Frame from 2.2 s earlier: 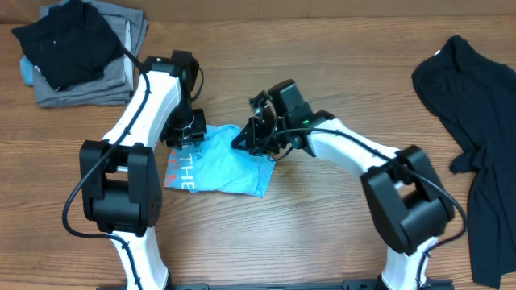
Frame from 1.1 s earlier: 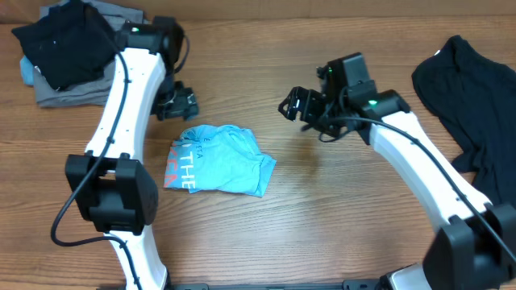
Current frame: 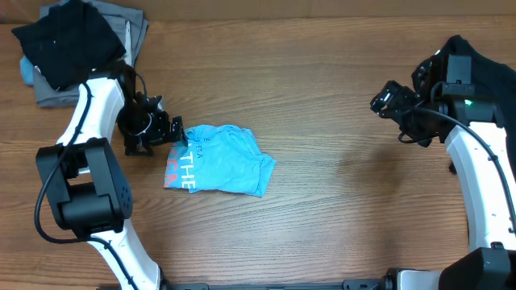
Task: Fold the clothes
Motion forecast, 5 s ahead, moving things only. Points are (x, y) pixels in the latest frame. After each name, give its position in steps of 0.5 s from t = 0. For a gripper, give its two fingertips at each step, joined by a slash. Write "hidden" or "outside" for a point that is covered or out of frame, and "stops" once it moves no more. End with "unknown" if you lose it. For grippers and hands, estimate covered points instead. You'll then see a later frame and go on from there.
blue printed T-shirt: (218, 161) (220, 161) (224, 153) (199, 108) (143, 47) (115, 33) (96, 31) (79, 33) (70, 37) stops
robot's left gripper: (155, 155)/(187, 145) (175, 172)/(199, 164) (189, 163)/(191, 162) (167, 116)/(169, 116) (117, 41)/(119, 41) (57, 32)/(59, 32) (58, 34)/(60, 33) (35, 43)/(41, 39) outside/(32, 45) outside (68, 24)/(73, 22)
robot's right gripper: (372, 103)/(404, 126) (372, 103)/(405, 126) (371, 106)/(403, 129) (370, 113)/(403, 136) (368, 114)/(399, 138) (367, 117)/(398, 142) (366, 117)/(397, 143) (366, 124)/(397, 149) (366, 126)/(397, 152) (365, 129)/(397, 155) (365, 133)/(397, 159)

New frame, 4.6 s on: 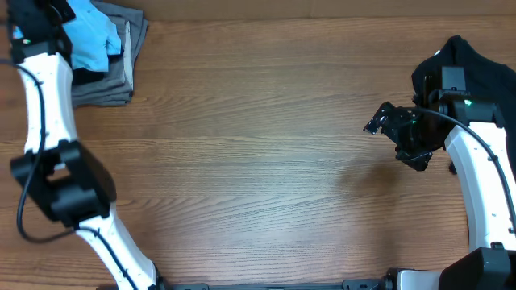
robot's left gripper: (36, 1)/outside (71, 27)/(77, 24) (77, 10)/(92, 5) (72, 6)/outside (79, 33)/(114, 21) outside (24, 52)/(62, 41) (21, 10)/outside (14, 6)/outside (81, 101)/(132, 93) (116, 148)/(160, 144)
robot's right gripper: (365, 130)/(397, 155) (365, 134)/(397, 160) (365, 136)/(398, 162) (365, 134)/(397, 159) (365, 134)/(398, 159) (366, 134)/(399, 159) (366, 137)/(399, 162) (367, 132)/(400, 157) (383, 140)/(420, 164) (390, 181)/(428, 198) (387, 166)/(424, 181)

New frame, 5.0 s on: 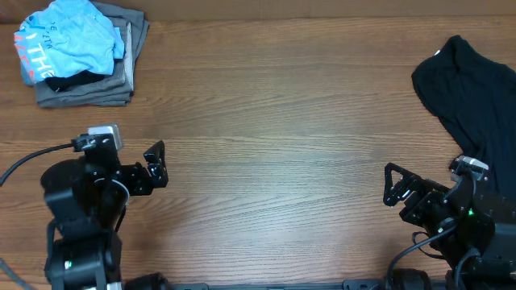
robot's left gripper: (116, 148)/(160, 144) (126, 152)/(166, 145) (136, 161)/(172, 151) (144, 171)/(177, 160) (145, 173)/(178, 161) (145, 173)/(178, 161) (145, 173)/(178, 161) (145, 173)/(178, 161) (145, 168)/(181, 161) (130, 153)/(172, 153) (131, 167)/(173, 163)
robot's right gripper: (387, 166)/(424, 181) (386, 168)/(423, 183) (388, 170)/(425, 184) (364, 168)/(401, 165) (374, 159)/(415, 153) (365, 164)/(405, 160) stops

